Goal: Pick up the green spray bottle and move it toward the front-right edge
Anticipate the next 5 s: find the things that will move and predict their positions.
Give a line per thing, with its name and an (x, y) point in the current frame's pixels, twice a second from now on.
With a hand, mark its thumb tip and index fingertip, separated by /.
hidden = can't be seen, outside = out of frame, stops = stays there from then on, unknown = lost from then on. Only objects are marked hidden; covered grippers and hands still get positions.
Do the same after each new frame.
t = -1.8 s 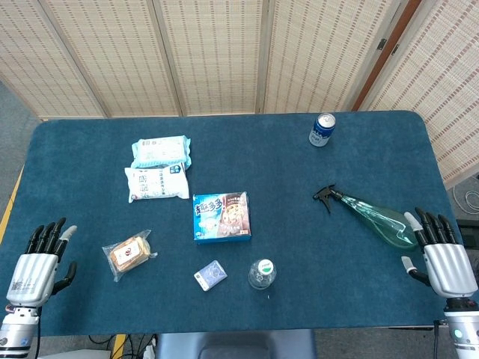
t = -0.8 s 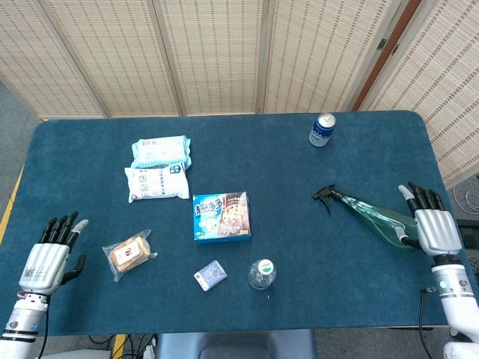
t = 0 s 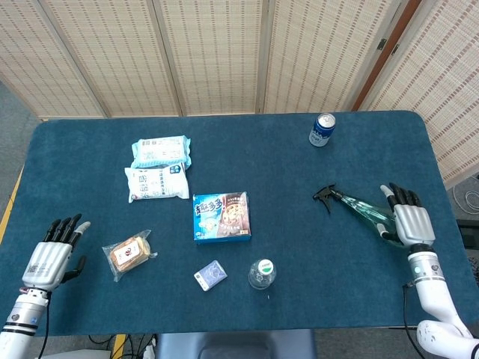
left robot hand: (83, 257)/(89, 223) (82, 259)/(88, 225) (82, 260)/(89, 227) (84, 261)/(91, 229) (84, 264)/(92, 232) (83, 265)/(91, 233) (82, 266)/(91, 233) (83, 265)/(92, 232) (90, 264)/(99, 232) (93, 265)/(103, 234) (93, 267)/(103, 235)
right robot hand: (379, 224)/(382, 186) (367, 219)/(369, 182) (364, 219)/(364, 183) (361, 220)/(359, 186) (358, 222)/(354, 191) (356, 223)/(351, 196) (354, 221)/(349, 196) (355, 215)/(352, 189) (360, 213)/(358, 184) stops

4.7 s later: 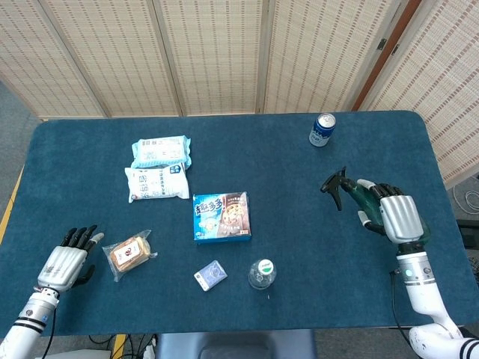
green spray bottle: (382, 211) (377, 211) (374, 211) (374, 216) (376, 224) (379, 232) (378, 238) (373, 245) (367, 250) (364, 251) (367, 255)
left robot hand: (93, 266)/(103, 234) (93, 267)/(103, 236) (94, 268)/(104, 237) (96, 269)/(106, 238) (99, 269)/(110, 238) (102, 263)/(113, 232) (104, 261)/(114, 230) (105, 263)/(116, 232) (106, 265)/(117, 234) (106, 266)/(118, 235) (108, 268)/(119, 237)
right robot hand: (360, 212)/(358, 181) (356, 215)/(356, 183) (357, 215)/(359, 183) (358, 220)/(363, 188) (362, 228)/(369, 196) (369, 237)/(378, 204) (372, 244)/(381, 211) (369, 251)/(376, 218) (364, 255)/(369, 223) (361, 257)/(367, 225) (363, 263)/(368, 231)

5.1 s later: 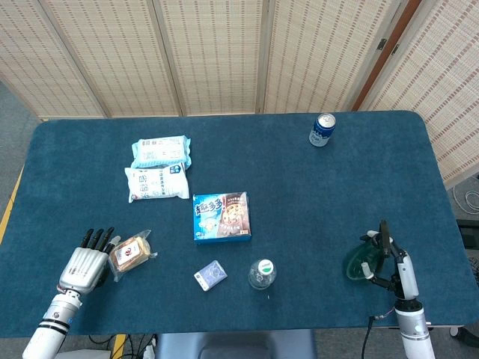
green spray bottle: (368, 257) (373, 263) (373, 266) (376, 270) (376, 272) (378, 274) (381, 275) (379, 274) (382, 272) (382, 277) (382, 277)
right robot hand: (364, 264)/(369, 233) (370, 269)/(374, 238) (369, 273)/(374, 241) (371, 278)/(377, 246) (373, 280)/(379, 248) (369, 284)/(374, 254) (373, 286)/(382, 253) (377, 287)/(392, 248) (386, 289)/(401, 248) (400, 284)/(412, 244) (406, 283)/(415, 243)

